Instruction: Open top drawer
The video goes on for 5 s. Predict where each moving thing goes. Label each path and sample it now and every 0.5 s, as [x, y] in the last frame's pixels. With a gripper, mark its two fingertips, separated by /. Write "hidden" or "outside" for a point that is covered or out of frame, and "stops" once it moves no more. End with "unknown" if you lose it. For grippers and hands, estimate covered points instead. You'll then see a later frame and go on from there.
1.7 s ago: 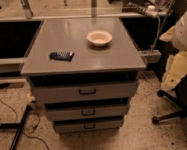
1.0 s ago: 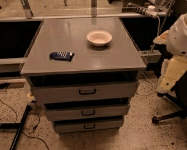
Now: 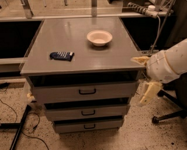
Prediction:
robot gripper: [131, 59]/[139, 105] [127, 65]/[134, 109] [123, 70]/[129, 112] [118, 75]/[123, 113] [116, 75]/[118, 111] [115, 75]/[115, 108] [115, 75]/[115, 108] [115, 76]/[114, 105] [114, 79]/[113, 97] [113, 81]/[112, 92] [113, 81]/[112, 92]

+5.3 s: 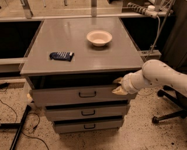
gray top drawer: [85, 91] [85, 91] [85, 91] [85, 92] [85, 94] [85, 95] [85, 96] [85, 95] [85, 95] [85, 95] [85, 97]
robot gripper: [113, 82]/[112, 91] [113, 82]/[112, 91] [113, 81]/[111, 99] [117, 82]/[115, 110] [116, 88]/[115, 101] [116, 92]/[116, 99] [115, 93]/[115, 99] [115, 91]/[115, 106] [115, 89]/[115, 113] [116, 90]/[114, 107] [115, 94]/[115, 104]

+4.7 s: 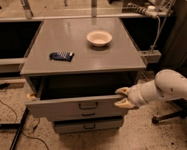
gray top drawer: [85, 96] [85, 97] [84, 98] [84, 99] [84, 99] [84, 99] [84, 100] [84, 102] [84, 104] [84, 105] [84, 105]
robot gripper: [115, 92]/[114, 104] [116, 95]/[116, 104] [117, 98]/[117, 106] [117, 100]/[117, 108] [118, 99]/[117, 110] [118, 97]/[118, 114] [119, 98]/[118, 117] [119, 101]/[119, 117] [119, 106]/[119, 117] [120, 110]/[120, 120] [120, 109]/[120, 122]

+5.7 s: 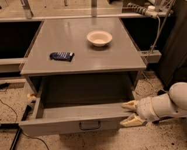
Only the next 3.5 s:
gray top drawer: [84, 105] [84, 106] [84, 109] [83, 112] [83, 114] stops
robot gripper: [121, 106]/[120, 123] [123, 104]/[124, 135] [123, 111]/[123, 133] [125, 121]/[127, 136] [128, 126]/[129, 139] [128, 127]/[130, 140] [129, 125]/[130, 142] [129, 123]/[130, 144]

